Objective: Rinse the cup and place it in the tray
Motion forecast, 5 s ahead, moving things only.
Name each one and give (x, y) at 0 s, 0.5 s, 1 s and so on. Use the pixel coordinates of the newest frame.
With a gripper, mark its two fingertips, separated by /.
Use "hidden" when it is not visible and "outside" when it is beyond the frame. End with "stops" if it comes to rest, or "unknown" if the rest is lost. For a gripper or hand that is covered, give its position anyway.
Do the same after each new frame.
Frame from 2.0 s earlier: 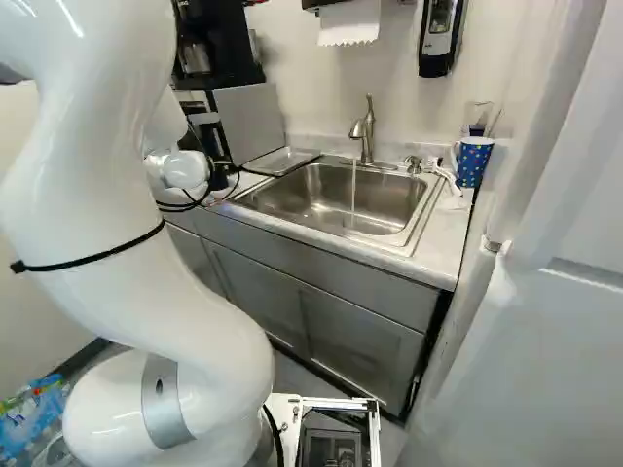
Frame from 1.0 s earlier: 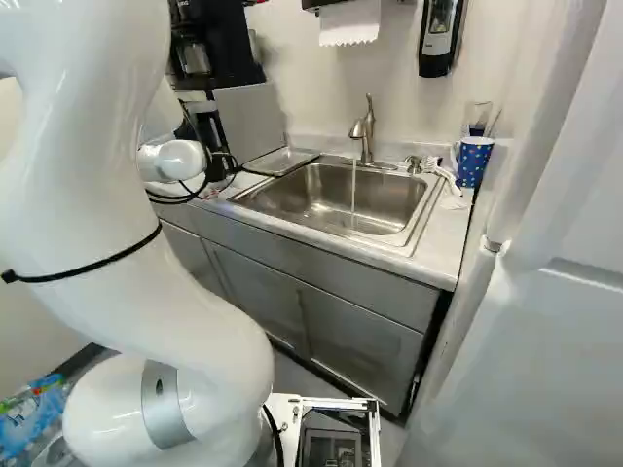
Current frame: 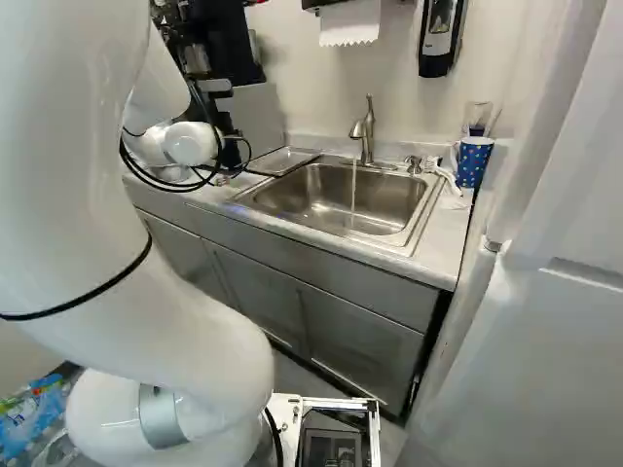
dark blue cup: (228, 140) (241, 139) (254, 138) (269, 138) (286, 137) (303, 143) (317, 155) (328, 168) (343, 178) (355, 171) (355, 171)
black robot gripper: (216, 133)/(240, 136) (229, 132)/(254, 135) (243, 131)/(269, 134) (259, 132)/(284, 134) (275, 132)/(301, 134) (291, 138)/(316, 140) (307, 150)/(332, 152) (316, 163)/(342, 165) (332, 173)/(357, 176) (345, 167)/(370, 170) (345, 167)/(370, 170)

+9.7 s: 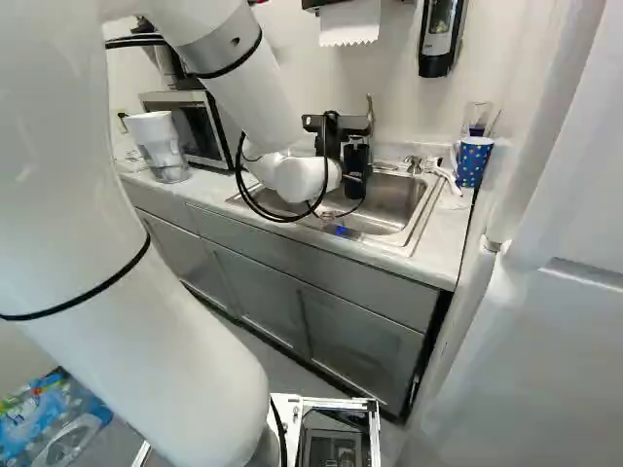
dark blue cup: (355, 171) (355, 171) (355, 171) (348, 171) (337, 170) (322, 161) (308, 148) (293, 136) (287, 134) stops
black robot gripper: (345, 167)/(370, 170) (345, 167)/(370, 170) (345, 167)/(370, 170) (337, 167)/(363, 170) (325, 167)/(350, 170) (310, 157)/(335, 159) (297, 144)/(322, 146) (282, 133)/(308, 136) (277, 129)/(301, 137) (278, 127)/(298, 140) (280, 125)/(296, 143)

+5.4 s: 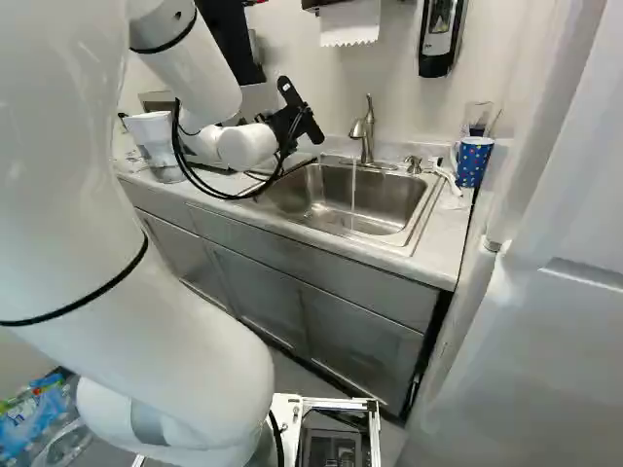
black robot gripper: (282, 124)/(294, 145) (286, 124)/(293, 147) (289, 126)/(291, 150) (292, 130)/(287, 153) (294, 132)/(285, 154) (293, 131)/(286, 153) (291, 128)/(289, 151) (288, 125)/(292, 148) (284, 124)/(294, 146) (281, 124)/(296, 144) (278, 125)/(298, 141)

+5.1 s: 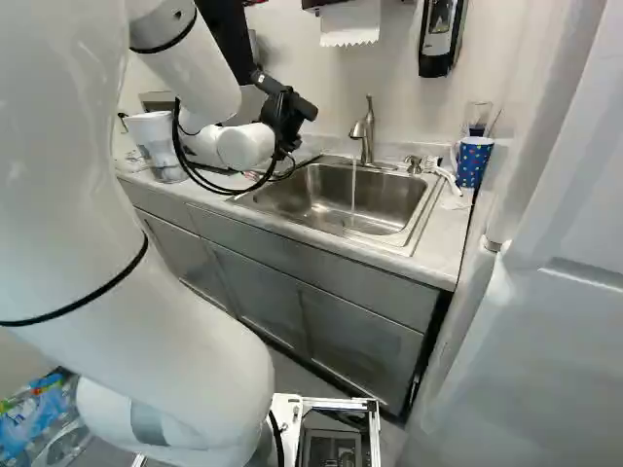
dark blue cup: (286, 133) (286, 134) (286, 134) (285, 134) (279, 133) (276, 132) (276, 135) (276, 139) (277, 142) (277, 146) (277, 147)
black robot gripper: (277, 125)/(299, 141) (275, 129)/(300, 138) (275, 131)/(301, 135) (275, 131)/(300, 133) (270, 129)/(294, 131) (267, 128)/(289, 130) (268, 132)/(290, 133) (269, 135)/(290, 137) (269, 138)/(290, 140) (269, 142)/(290, 144) (267, 143)/(293, 145)

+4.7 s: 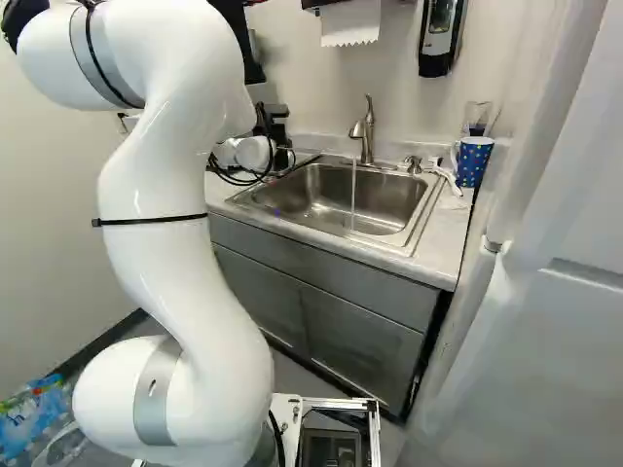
black robot gripper: (270, 143)/(290, 145) (266, 143)/(294, 145) (262, 142)/(299, 145) (261, 136)/(298, 139) (260, 126)/(297, 129) (259, 117)/(296, 120) (261, 107)/(298, 109) (268, 98)/(305, 100) (274, 89)/(311, 90) (281, 82)/(319, 83) (290, 82)/(329, 83)

